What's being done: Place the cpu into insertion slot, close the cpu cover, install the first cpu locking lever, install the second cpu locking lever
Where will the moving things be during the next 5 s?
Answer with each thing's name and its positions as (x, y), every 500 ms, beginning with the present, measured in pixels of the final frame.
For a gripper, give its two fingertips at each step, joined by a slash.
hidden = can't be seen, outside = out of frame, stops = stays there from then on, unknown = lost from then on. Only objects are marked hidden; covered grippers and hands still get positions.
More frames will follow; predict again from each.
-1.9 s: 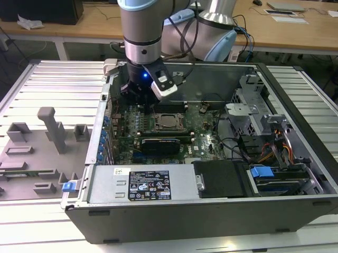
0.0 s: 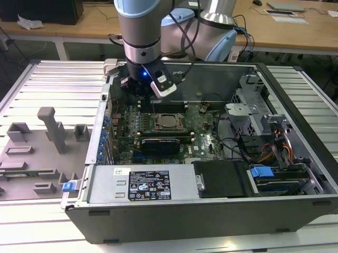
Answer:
first metal CPU locking lever: (154, 109) (159, 109) (161, 109) (161, 110) (161, 110) (161, 110) (162, 110) stops
gripper: (149, 103)/(149, 103) (156, 103)/(156, 103) (166, 103)/(166, 103) (167, 103)/(167, 103) (168, 104)/(168, 104) (168, 104)/(167, 104) (168, 104)/(168, 104) (169, 104)/(169, 104) (171, 106)/(170, 106) (171, 109)/(171, 109) (172, 109)/(172, 109)

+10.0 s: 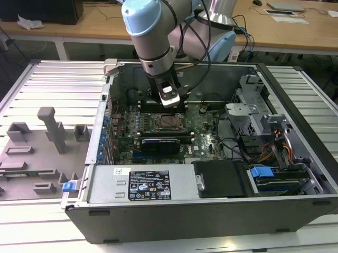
gripper: (174, 112)/(174, 112) (174, 111)/(174, 111) (174, 110)/(174, 110) (174, 107)/(174, 107) (172, 107)/(172, 107) (168, 108)/(168, 108) (168, 109)/(167, 109) (167, 113)/(167, 113) (167, 115)/(167, 115) (167, 117)/(167, 117) (167, 120)/(167, 120)

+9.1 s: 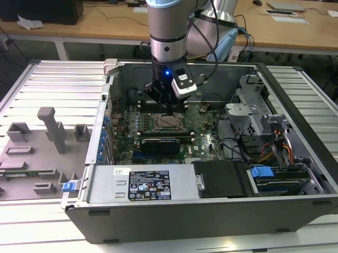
gripper: (170, 114)/(170, 114) (171, 119)/(171, 119) (171, 121)/(171, 121) (171, 123)/(171, 123) (171, 124)/(171, 124) (168, 124)/(168, 124) (165, 125)/(165, 125) (165, 126)/(165, 126) (164, 127)/(164, 127) stops

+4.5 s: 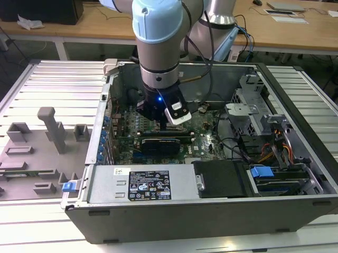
gripper: (164, 127)/(164, 127) (163, 128)/(163, 128) (160, 128)/(160, 128) (158, 129)/(158, 129) (156, 129)/(156, 129) (156, 130)/(155, 130) (155, 131)/(155, 131) (155, 131)/(155, 131) (155, 130)/(155, 130) (155, 130)/(155, 130) (155, 126)/(155, 126)

